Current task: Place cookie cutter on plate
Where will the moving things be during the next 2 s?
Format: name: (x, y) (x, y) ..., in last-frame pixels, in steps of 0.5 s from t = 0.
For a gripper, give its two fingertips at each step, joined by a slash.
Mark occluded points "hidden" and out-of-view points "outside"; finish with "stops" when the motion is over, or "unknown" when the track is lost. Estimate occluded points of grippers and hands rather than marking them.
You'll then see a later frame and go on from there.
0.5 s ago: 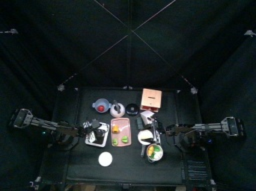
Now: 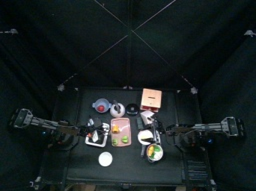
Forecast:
robot's left gripper: (105, 128)/(107, 133) (117, 124)/(118, 128) (124, 123)/(125, 127) (124, 122)/(126, 128) (123, 121)/(127, 129)

